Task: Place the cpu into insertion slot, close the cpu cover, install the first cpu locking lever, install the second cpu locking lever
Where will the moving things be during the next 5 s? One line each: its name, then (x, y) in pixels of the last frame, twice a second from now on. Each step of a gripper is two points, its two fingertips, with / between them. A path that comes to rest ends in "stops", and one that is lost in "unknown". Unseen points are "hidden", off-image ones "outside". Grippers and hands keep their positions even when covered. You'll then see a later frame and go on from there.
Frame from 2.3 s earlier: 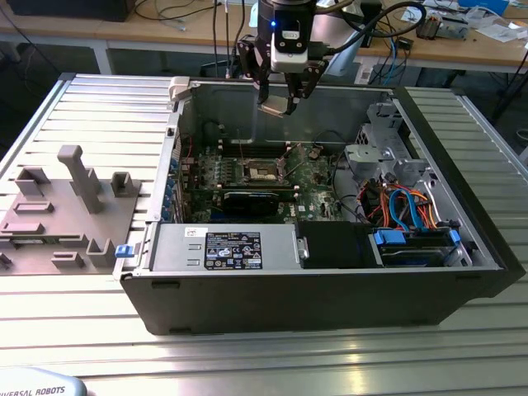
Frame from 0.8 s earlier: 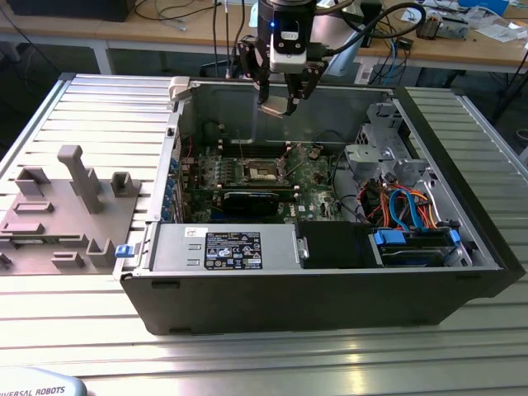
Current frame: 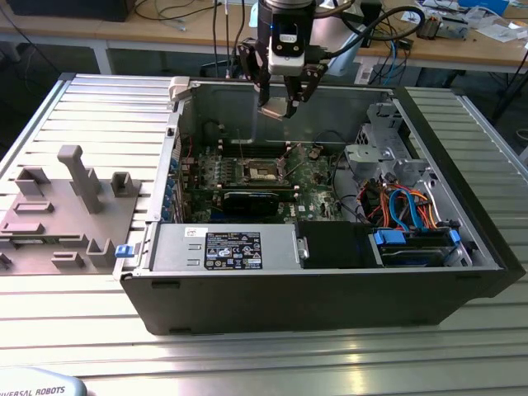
silver CPU chip: (276, 109) (275, 110) (275, 112) (275, 114) (275, 115) (275, 116) (275, 116) (275, 116) (275, 117) stops
gripper: (289, 113)/(266, 104) (288, 115)/(266, 106) (288, 117)/(266, 108) (288, 120)/(266, 110) (288, 120)/(266, 111) (288, 120)/(266, 111) (288, 120)/(266, 111) (288, 120)/(266, 111) (288, 123)/(267, 113) (287, 123)/(267, 113) (287, 127)/(267, 116)

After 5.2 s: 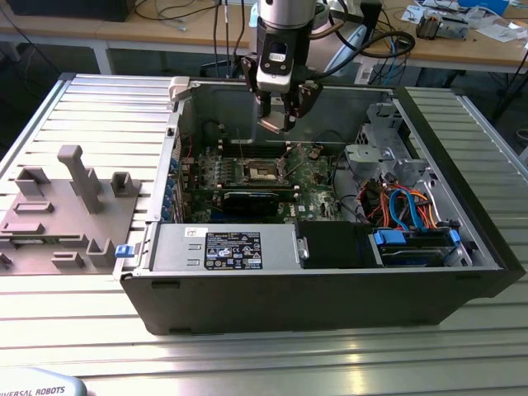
gripper: (287, 127)/(267, 116) (287, 127)/(267, 116) (287, 128)/(267, 117) (286, 131)/(267, 120) (286, 131)/(267, 120) (286, 131)/(267, 120) (286, 131)/(267, 120) (286, 132)/(267, 121) (286, 134)/(267, 123) stops

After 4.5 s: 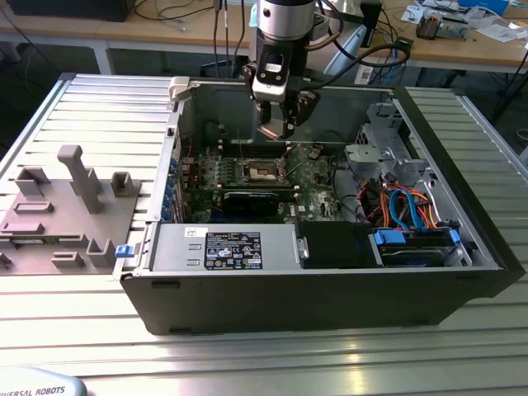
silver CPU chip: (274, 129) (273, 132) (273, 134) (273, 134) (273, 134) (273, 139) stops
gripper: (286, 134)/(267, 123) (285, 138)/(267, 127) (285, 138)/(267, 127) (285, 138)/(267, 127) (285, 139)/(267, 128) (285, 140)/(267, 128) (284, 146)/(267, 134) stops

